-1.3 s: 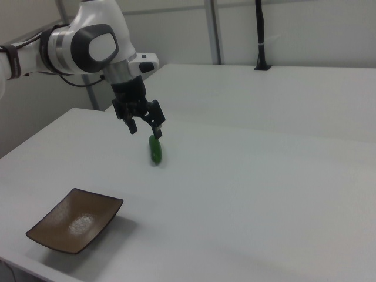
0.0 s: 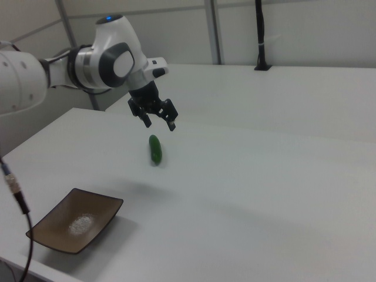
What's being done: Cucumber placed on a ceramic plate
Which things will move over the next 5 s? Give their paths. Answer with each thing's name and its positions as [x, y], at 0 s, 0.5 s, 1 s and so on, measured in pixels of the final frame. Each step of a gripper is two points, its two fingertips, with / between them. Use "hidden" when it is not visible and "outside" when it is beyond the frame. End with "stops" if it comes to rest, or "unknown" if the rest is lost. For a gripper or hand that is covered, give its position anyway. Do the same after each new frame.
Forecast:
green cucumber: [155, 150] [155, 150] [155, 150] [155, 146] [154, 137] [150, 134] [133, 146] [116, 158] [101, 180] [88, 205] [79, 222]
gripper: [173, 129]/[151, 126] [168, 128]/[146, 125] [161, 146]/[141, 146] [165, 150]/[146, 152] [162, 150]/[153, 151] [162, 129]/[153, 129] [148, 132]/[138, 132] [126, 159]/[116, 158] [94, 183]/[84, 182] [85, 204]/[67, 202] [93, 178]/[72, 175]

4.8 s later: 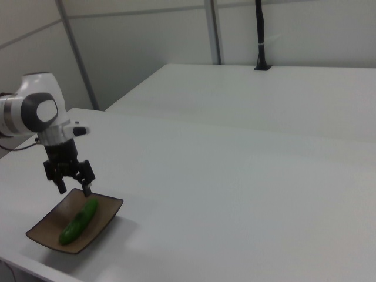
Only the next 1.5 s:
gripper: [88, 194]/[65, 191] [121, 135]/[100, 131] [148, 127]/[127, 123] [150, 123]/[129, 116]

